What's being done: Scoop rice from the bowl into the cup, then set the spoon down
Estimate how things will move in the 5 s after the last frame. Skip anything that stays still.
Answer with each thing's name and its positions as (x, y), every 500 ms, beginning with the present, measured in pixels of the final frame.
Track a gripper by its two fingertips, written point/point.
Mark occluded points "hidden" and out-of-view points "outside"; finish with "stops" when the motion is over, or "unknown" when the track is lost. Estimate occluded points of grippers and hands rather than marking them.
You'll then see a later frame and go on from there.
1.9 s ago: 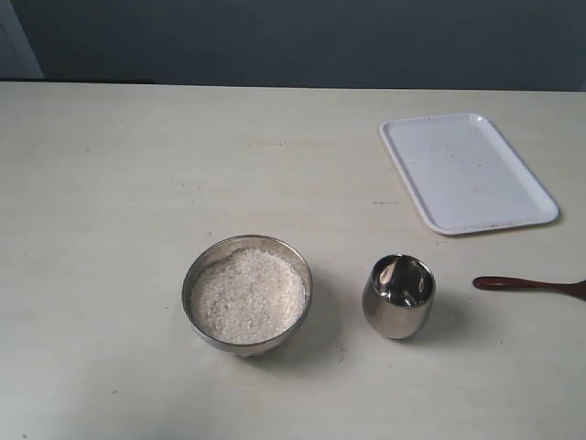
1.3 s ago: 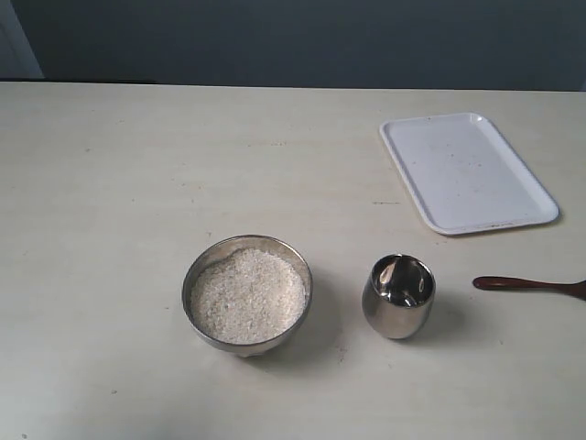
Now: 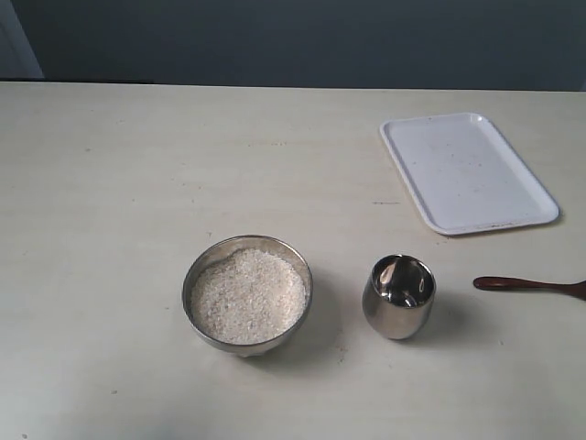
dark red wooden spoon: (540, 286) (540, 286) (540, 286) (540, 286) (542, 289) (549, 312) (551, 317) (551, 317) (551, 317) (548, 313) (552, 318)
black robot gripper: outside outside (467, 239)/(474, 245) (485, 254)/(493, 259) (496, 273)/(505, 277) (522, 306)/(530, 309) (559, 312)/(580, 323) (540, 314)/(569, 334) (520, 316)/(558, 345) (521, 322)/(546, 336) (536, 338)/(557, 343)

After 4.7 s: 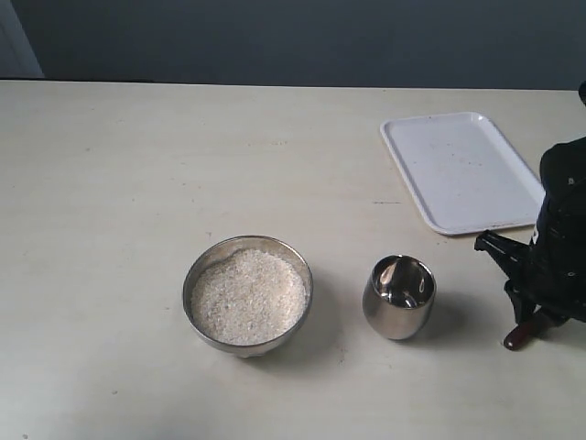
dark red wooden spoon: (547, 312) (555, 323) (534, 155) hidden hidden hidden hidden hidden (300, 313) (303, 301) (293, 278)
black robot gripper: (522, 324)/(541, 332) (545, 346)/(567, 350) (544, 179)/(558, 176) (401, 178)/(406, 168) (333, 249)/(334, 236) (323, 282)/(323, 269) (321, 305)/(321, 292) (322, 313)/(322, 300) (324, 316)/(324, 303) (330, 305)/(330, 292) (323, 285)/(324, 273)

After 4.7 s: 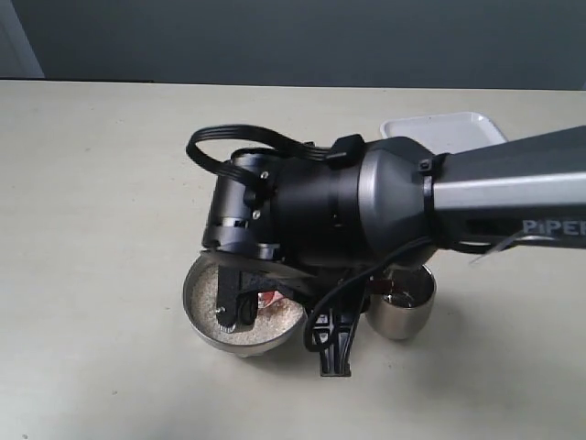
dark red wooden spoon: (304, 293) (286, 268) (297, 243) (347, 252) (414, 266) (471, 287) (490, 276) (479, 260) (481, 260) (475, 259) (471, 258)
black robot gripper: (333, 296)/(333, 284) (316, 278)/(318, 266) (335, 261)/(341, 251) (389, 274)/(396, 264) (455, 290)/(463, 280) (512, 311)/(519, 301) (531, 299)/(538, 289) (521, 280)/(528, 269) (523, 278)/(529, 267) (517, 277)/(523, 266) (513, 276)/(519, 265)

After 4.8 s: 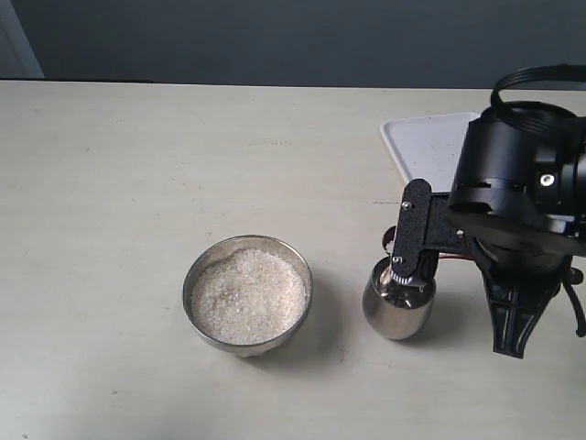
dark red wooden spoon: (471, 258) (471, 258) (471, 258) (472, 257) (472, 253) (474, 258) (476, 262) (480, 265) (483, 268) (482, 264) (499, 206)
black robot gripper: (513, 276)/(518, 265) (513, 276)/(519, 265) (514, 275)/(520, 264) (515, 274)/(520, 263) (515, 270)/(520, 259) (516, 276)/(521, 265) (517, 281)/(523, 270) (520, 286)/(527, 275) (524, 291)/(531, 280) (520, 293)/(529, 283) (524, 247)/(534, 240)

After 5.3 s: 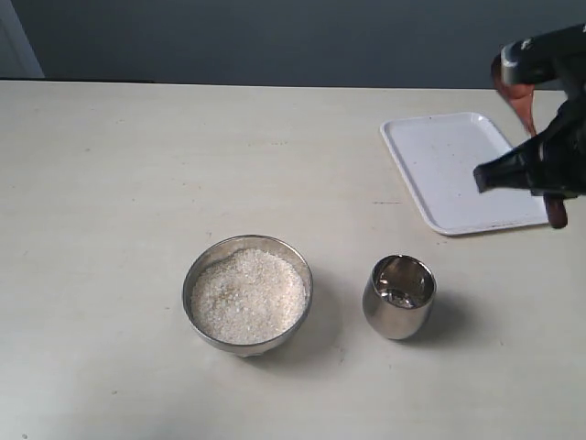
dark red wooden spoon: (531, 131) (516, 105) (485, 129) (464, 146) (462, 152) (455, 165) stops
black robot gripper: (540, 180)/(553, 177) (516, 152)/(530, 149) (487, 165)/(501, 163) (468, 175)/(481, 173) (469, 176)/(482, 175) (478, 163)/(489, 163) outside outside outside outside outside

